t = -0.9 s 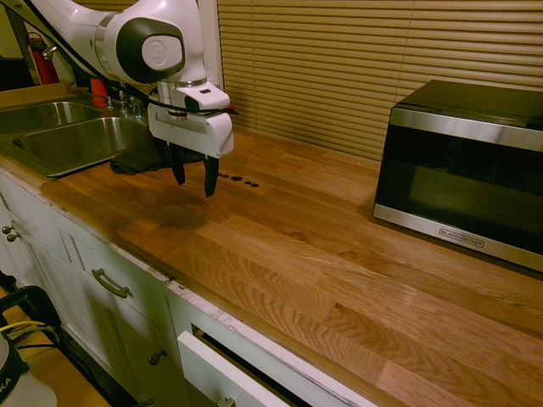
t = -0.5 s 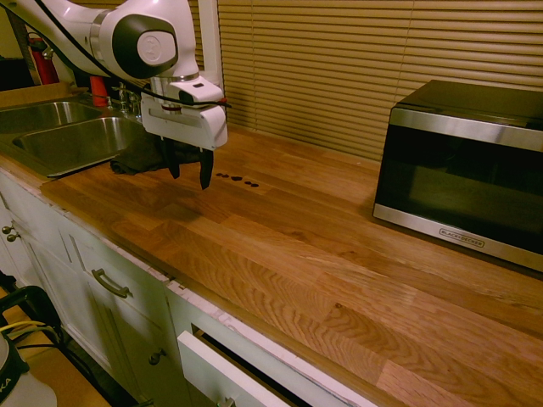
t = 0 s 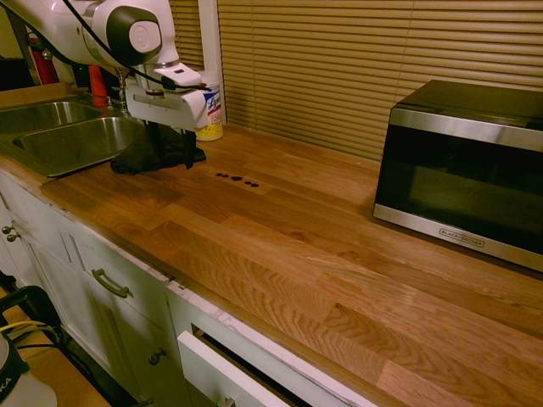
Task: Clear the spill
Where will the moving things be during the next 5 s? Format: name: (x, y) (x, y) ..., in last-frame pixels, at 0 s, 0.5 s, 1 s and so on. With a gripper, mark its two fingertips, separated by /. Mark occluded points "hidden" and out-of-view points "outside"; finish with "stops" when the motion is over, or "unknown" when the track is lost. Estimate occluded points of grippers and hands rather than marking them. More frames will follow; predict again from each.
dark cloth: (158, 151) (158, 151) (158, 151) (158, 151) (158, 151) (158, 151) (169, 153) (198, 161) (229, 169) (252, 177) (248, 176)
robot gripper: (160, 159)/(189, 170) (140, 142)/(165, 151) (132, 127)/(154, 135) (139, 133)/(160, 142) (142, 138)/(163, 147) (148, 142)/(159, 148) (168, 148)/(174, 150) (200, 156)/(205, 158) (234, 164)/(238, 167) (259, 172)/(263, 175) (243, 169)/(248, 171)

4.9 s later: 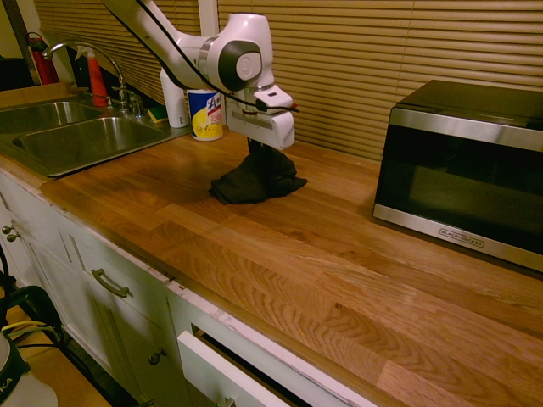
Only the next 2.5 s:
dark cloth: (258, 178) (220, 169) (176, 160) (158, 156) (152, 154) (152, 154)
robot gripper: (256, 172)/(261, 175) (206, 161)/(211, 162) (157, 152)/(162, 153) (140, 148)/(145, 149) (130, 146)/(142, 147) (127, 139)/(144, 140)

